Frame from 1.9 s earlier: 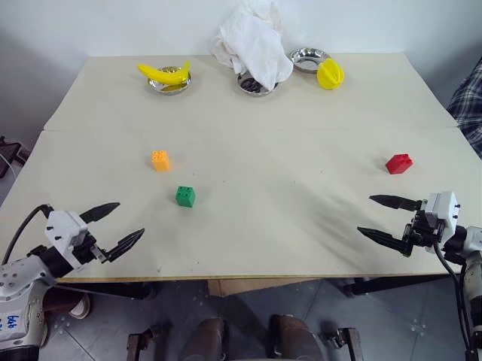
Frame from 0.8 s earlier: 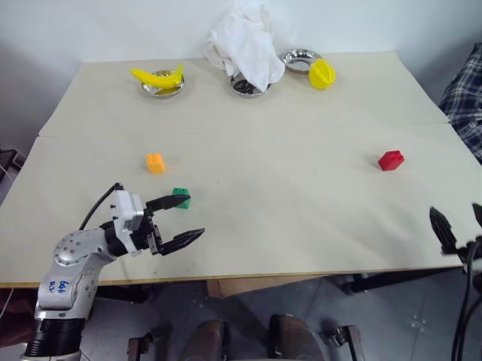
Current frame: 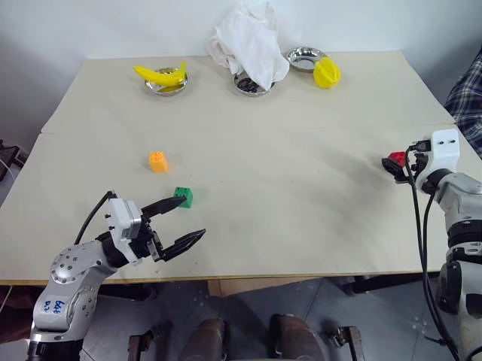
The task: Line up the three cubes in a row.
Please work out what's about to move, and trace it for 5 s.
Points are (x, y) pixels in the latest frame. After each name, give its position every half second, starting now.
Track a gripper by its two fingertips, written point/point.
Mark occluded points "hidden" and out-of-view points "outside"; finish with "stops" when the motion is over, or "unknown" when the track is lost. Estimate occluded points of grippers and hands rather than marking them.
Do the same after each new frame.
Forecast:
red toy brick: (395, 162) (395, 160) (347, 183) (309, 208) (311, 209) (311, 209) (311, 209) (315, 210) stops
green toy brick: (182, 197) (182, 197) (182, 197) (182, 197) (182, 197) (182, 197) (182, 197) (186, 196) (187, 196) (194, 194) (241, 202)
left gripper: (187, 198)/(206, 229) (186, 198)/(206, 229) (176, 209)/(193, 242) (167, 220)/(182, 253) (164, 219)/(178, 253) (157, 217)/(172, 250) (96, 245)/(123, 261) (126, 220)/(151, 241) (161, 199)/(187, 210) (184, 192)/(203, 196) (237, 193)/(244, 210)
right gripper: (415, 153)/(383, 159) (405, 156)/(389, 160) (352, 174)/(345, 186) (310, 196)/(310, 213) (310, 198)/(311, 214) (315, 180)/(320, 213) (365, 202)/(362, 238) (371, 199)/(367, 237) (363, 199)/(361, 238) (358, 201)/(356, 241) (374, 207)/(371, 246)

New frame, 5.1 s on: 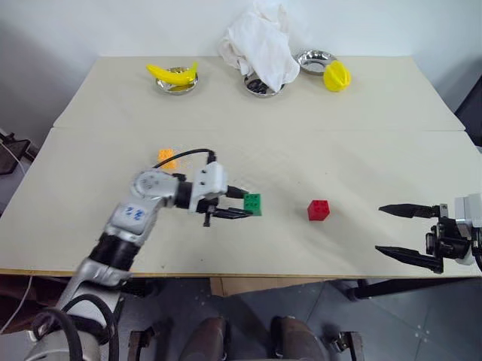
green toy brick: (252, 205) (277, 210) stops
orange toy brick: (166, 159) (166, 159) (164, 159) (161, 160) (164, 159) (163, 159) (161, 159) (164, 159) (177, 157) (199, 182) (214, 195)
left gripper: (249, 193)/(254, 214) (274, 200)/(278, 217) (265, 197)/(269, 220) (216, 192)/(225, 222) (109, 193)/(141, 206) (128, 173)/(157, 179) (148, 153)/(172, 152) (155, 158)/(172, 159) (167, 153)/(183, 162) (192, 173)/(201, 192) (210, 184)/(214, 210)
right gripper: (378, 208)/(375, 247) (385, 218)/(380, 258) (382, 215)/(376, 255) (367, 208)/(363, 246) (351, 197)/(345, 233) (349, 197)/(343, 233) (346, 196)/(340, 232) (347, 199)/(340, 235) (349, 204)/(342, 240) (355, 207)/(348, 243) (359, 209)/(351, 245)

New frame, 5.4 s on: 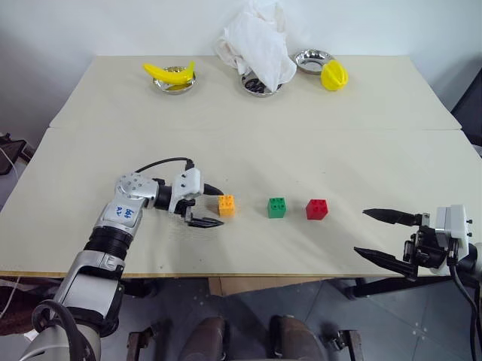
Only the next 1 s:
left gripper: (224, 193)/(224, 223) (208, 192)/(210, 224) (191, 194)/(194, 227)

